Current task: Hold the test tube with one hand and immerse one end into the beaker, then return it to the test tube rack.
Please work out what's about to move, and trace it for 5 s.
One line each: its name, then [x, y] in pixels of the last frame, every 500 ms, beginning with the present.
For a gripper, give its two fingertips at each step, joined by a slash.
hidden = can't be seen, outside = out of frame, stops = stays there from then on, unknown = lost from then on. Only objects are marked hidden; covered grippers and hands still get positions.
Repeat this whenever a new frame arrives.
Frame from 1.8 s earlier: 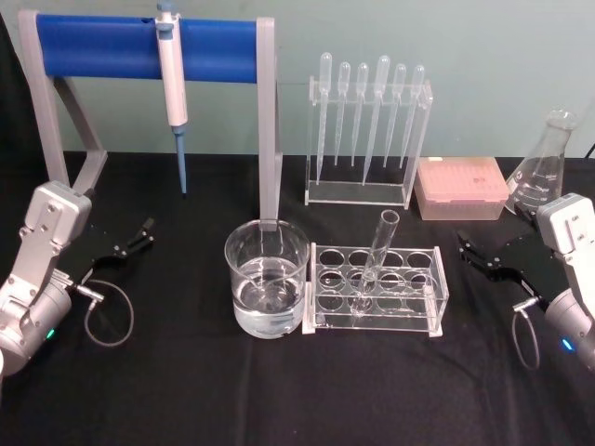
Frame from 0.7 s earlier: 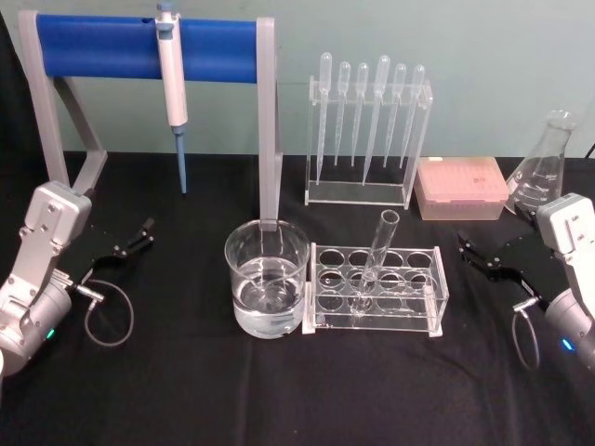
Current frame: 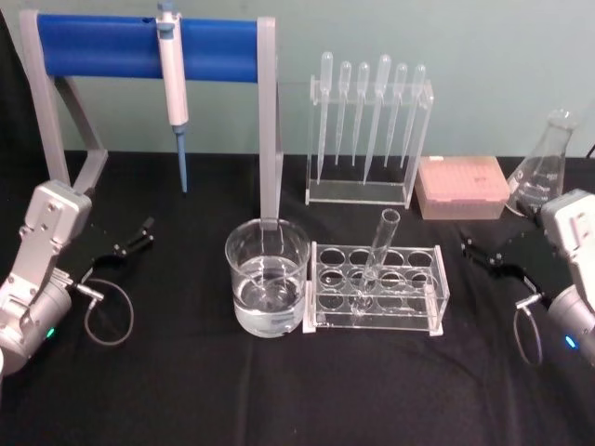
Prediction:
glass test tube: [375, 263] [375, 263] [375, 263] [375, 263] [375, 263] [375, 263] [375, 263] [374, 264] [373, 263] [376, 253] [378, 243]
robot's right gripper: [464, 236]/[517, 208] [481, 224]/[535, 193] [452, 283]/[489, 239] [408, 286]/[445, 243] [370, 266]/[410, 228] [349, 261]/[390, 226] [348, 260]/[387, 227] [356, 252]/[378, 233] [364, 247]/[374, 239] [364, 244]/[374, 235] [369, 227]/[379, 217]

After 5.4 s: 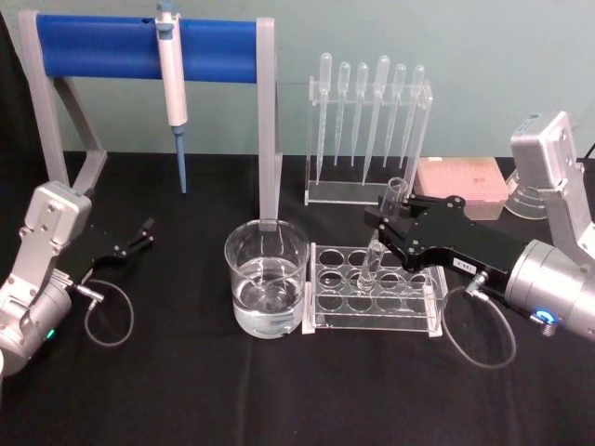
glass test tube: [381, 234] [382, 228] [382, 223] [385, 202] [389, 186] [392, 175] stops
robot's right gripper: [371, 218]/[381, 208] [373, 212]/[383, 202] [372, 208]/[383, 197] [373, 187]/[384, 176] [379, 164]/[390, 153] [382, 157]/[393, 147] stops

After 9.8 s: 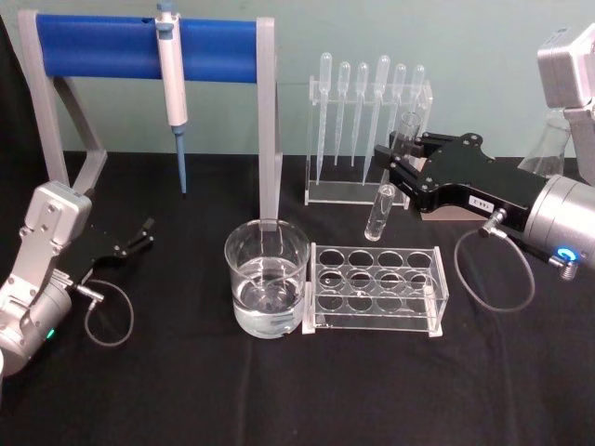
glass test tube: [391, 177] [391, 177] [391, 177] [391, 177] [391, 177] [388, 172] [360, 168] [317, 169] [284, 181] [275, 213] [274, 235]
robot's right gripper: [381, 159]/[392, 149] [381, 159]/[392, 149] [381, 159]/[392, 149] [381, 159]/[392, 149] [381, 159]/[392, 149] [380, 156]/[391, 146] [356, 142]/[367, 131] [298, 136]/[309, 124] [268, 161]/[279, 150] [258, 198]/[268, 187] [259, 222]/[269, 211]

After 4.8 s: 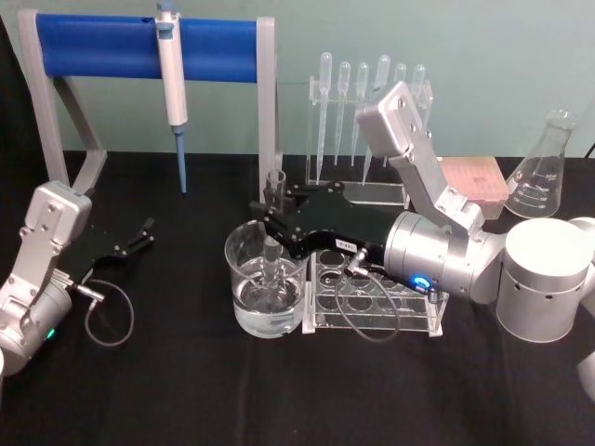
glass test tube: [273, 230] [275, 244] [276, 256] stops
robot's right gripper: [259, 214]/[268, 203] [259, 236]/[269, 225] [262, 243]/[271, 233] stops

